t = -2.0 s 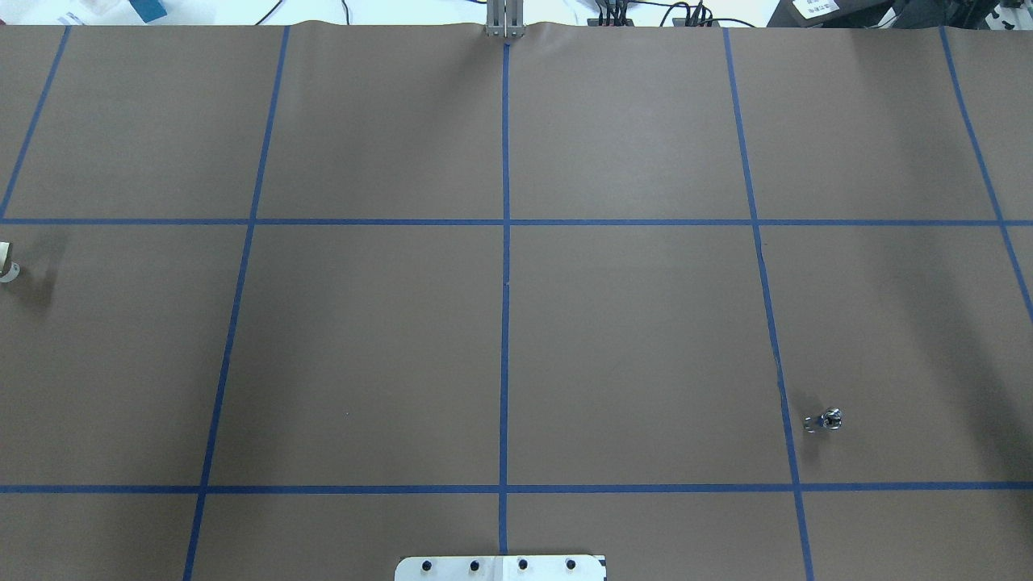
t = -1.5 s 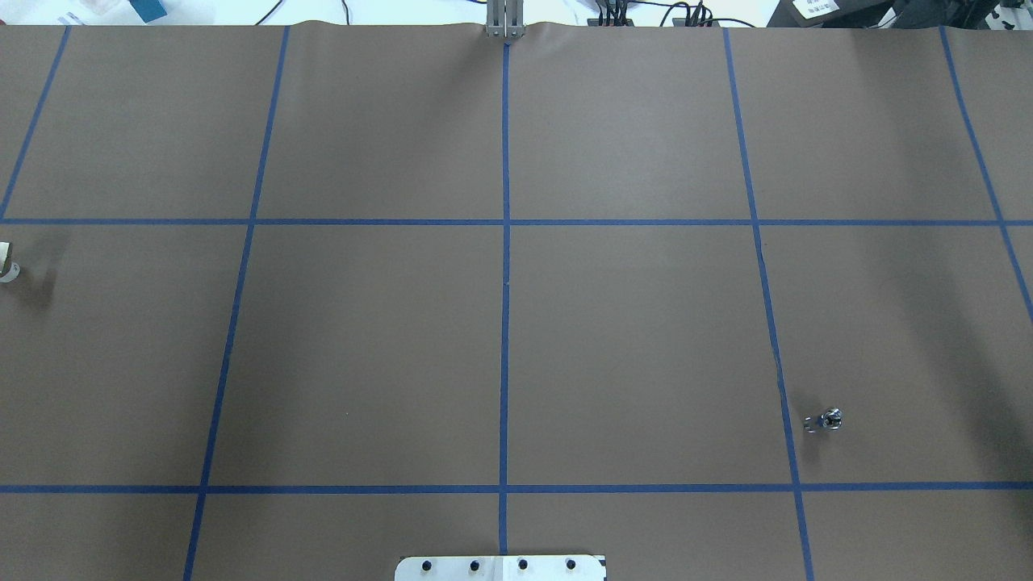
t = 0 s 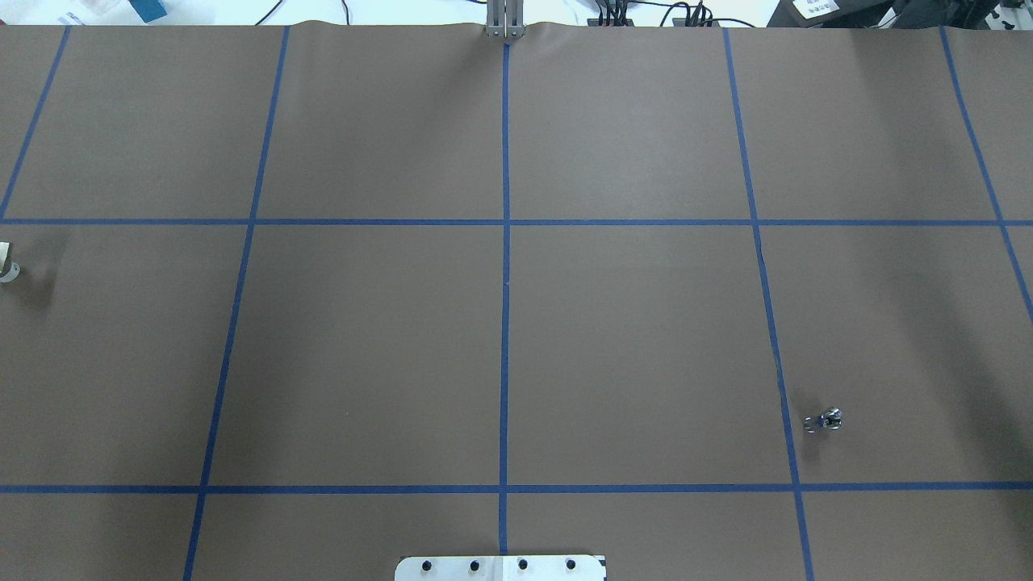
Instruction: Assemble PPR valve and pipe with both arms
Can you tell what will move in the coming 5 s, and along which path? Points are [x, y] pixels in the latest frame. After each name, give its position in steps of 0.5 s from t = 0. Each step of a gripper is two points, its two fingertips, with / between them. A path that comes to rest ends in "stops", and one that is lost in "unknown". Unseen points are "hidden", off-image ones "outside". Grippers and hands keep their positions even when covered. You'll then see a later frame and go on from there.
white and brass PPR valve: [3, 263] [3, 263] [3, 263] [3, 263] [3, 263] [3, 263] [3, 263] [3, 263] [9, 249] [135, 243] [317, 242]
robot's left gripper: outside outside outside outside outside outside outside outside outside [87, 209]/[114, 208] [286, 233]/[314, 231]

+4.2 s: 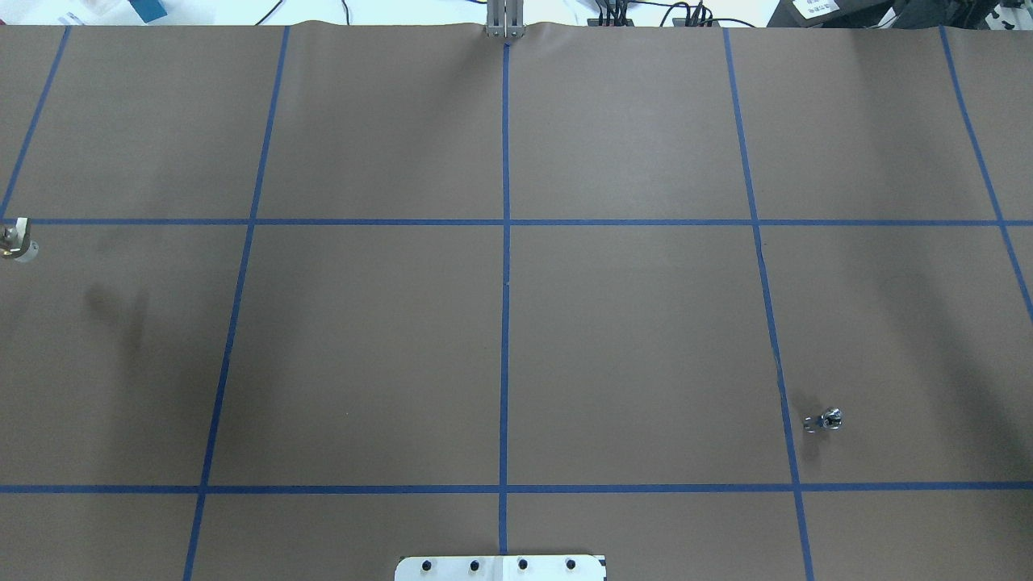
white and brass PPR valve: [13, 240] [209, 245] [372, 235] [461, 209] [491, 213] [501, 226] [503, 234] [505, 242] [506, 251] [507, 258] [507, 260]
robot's left gripper: outside/[1, 212] [179, 221]/[206, 219] [343, 226]/[371, 225] [444, 193]/[470, 191] [477, 197]/[501, 196] [479, 214]/[503, 214] [483, 224]/[507, 224] [486, 233]/[510, 233] [487, 242]/[511, 241] stops

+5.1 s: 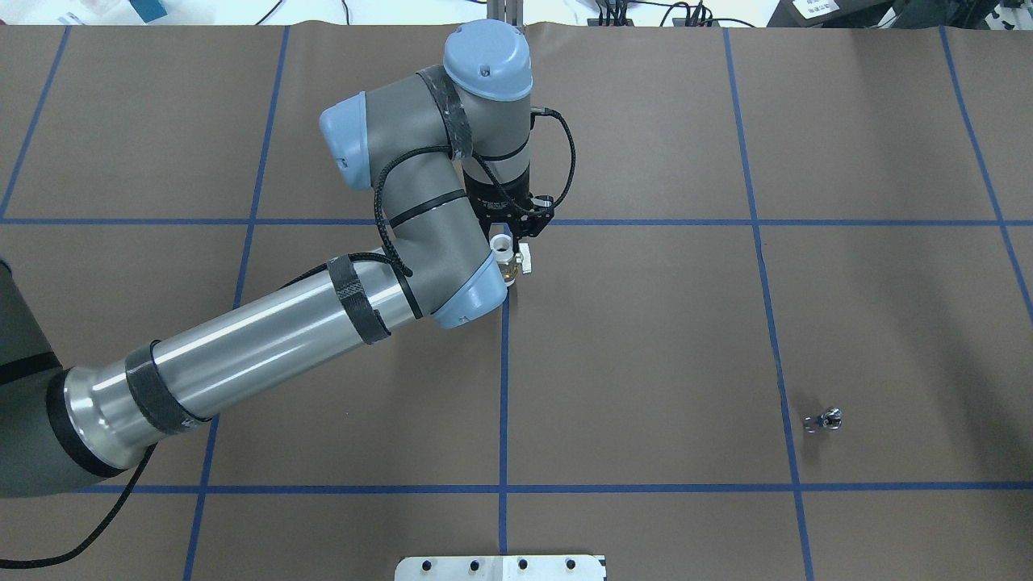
robot's left gripper: [490, 248]/[513, 248] [477, 247]/[527, 247] [460, 232]/[524, 231] [377, 233]/[442, 230] [313, 212]/[379, 211] [301, 202]/[368, 201] stops
robot's right gripper: outside outside outside [931, 266]/[994, 273] [815, 342]/[879, 354] [789, 388]/[850, 406] [796, 394]/[855, 416] [795, 398]/[851, 419] [797, 406]/[850, 427] [799, 414]/[844, 431] [810, 421]/[830, 428]

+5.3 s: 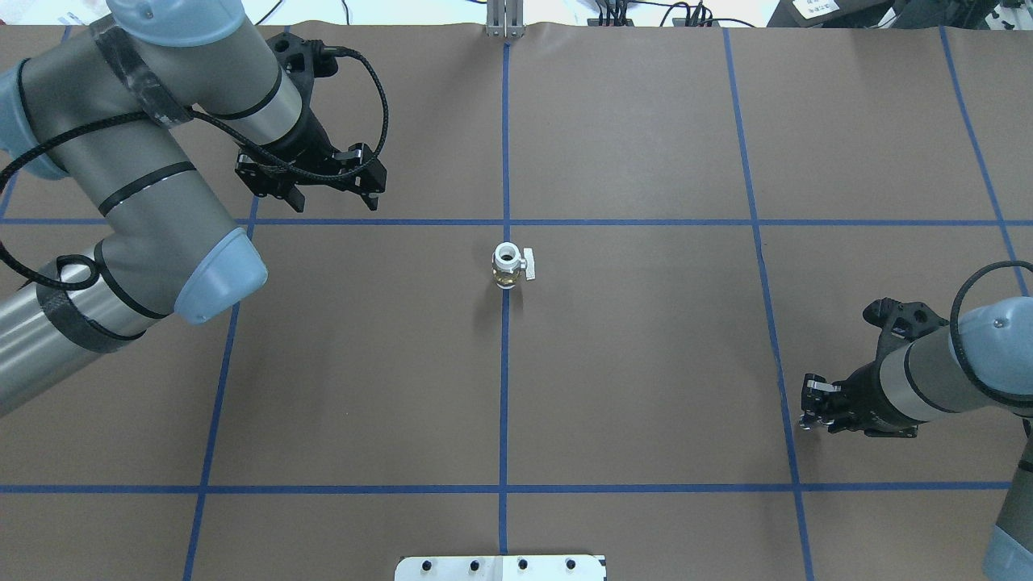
small chrome pipe fitting: [817, 420] [739, 352] [638, 291] [579, 260] [523, 231] [516, 228] [510, 228] stops
robot's left gripper: [304, 206]/[371, 204] [295, 207]/[362, 206] [241, 224]/[307, 230] [205, 237]/[270, 247] stops
robot's right gripper: [805, 417]/[825, 425] [731, 353]/[751, 362] [605, 278]/[625, 287] [513, 236]/[534, 243] [506, 234]/[527, 237] [504, 234]/[526, 235] [498, 237]/[519, 237] [493, 238]/[514, 238] stops

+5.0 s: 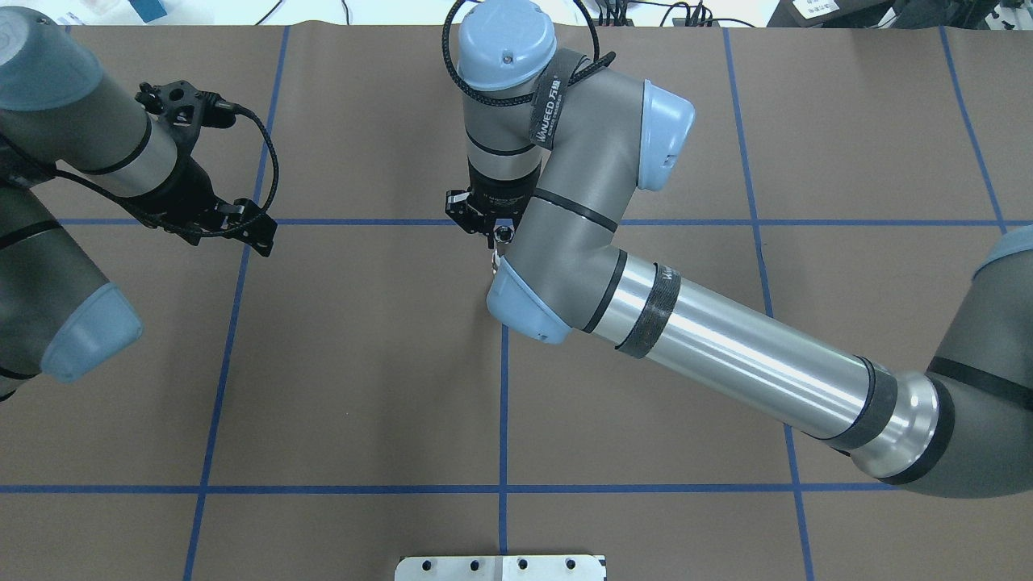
robot's left gripper: [201, 239]/[266, 250] [201, 239]/[266, 249] [201, 239]/[267, 249] [202, 239]/[267, 249] [203, 238]/[268, 248] [203, 238]/[268, 248] [204, 239]/[269, 249] [194, 233]/[260, 244] [92, 218]/[159, 237] outside/[10, 220] outside
robot's right gripper: [492, 245]/[513, 245] [493, 243]/[514, 243] [494, 244]/[515, 244] [496, 246]/[517, 246] [494, 247]/[515, 247] [492, 249]/[514, 249] [471, 245]/[534, 245] [510, 231]/[577, 234] [677, 235]/[745, 239] [916, 233]/[984, 226] outside

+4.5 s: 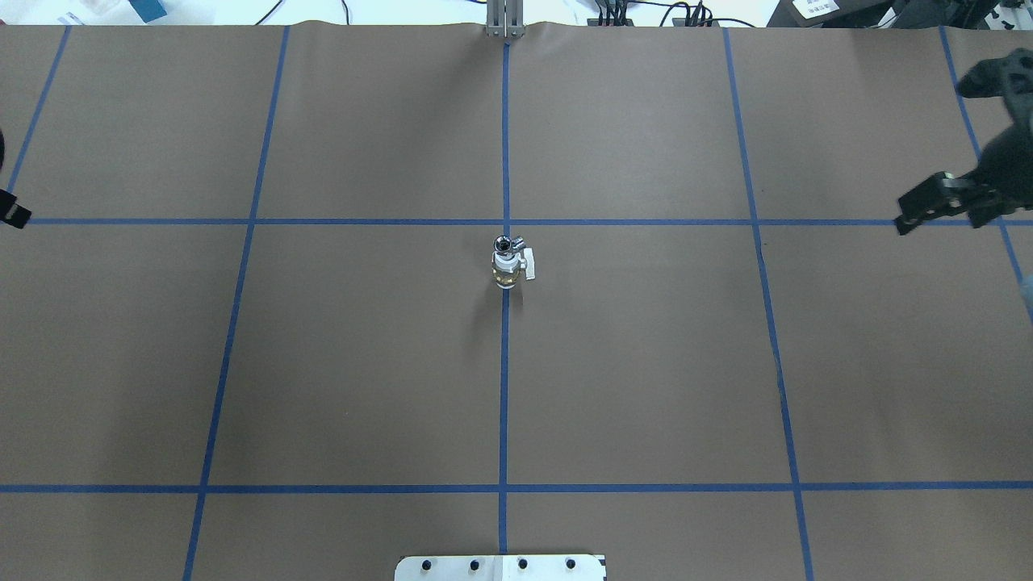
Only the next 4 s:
robot's left gripper: outside/[21, 222] outside outside outside outside stops
robot's right gripper: [895, 231]/[963, 224] outside outside stops

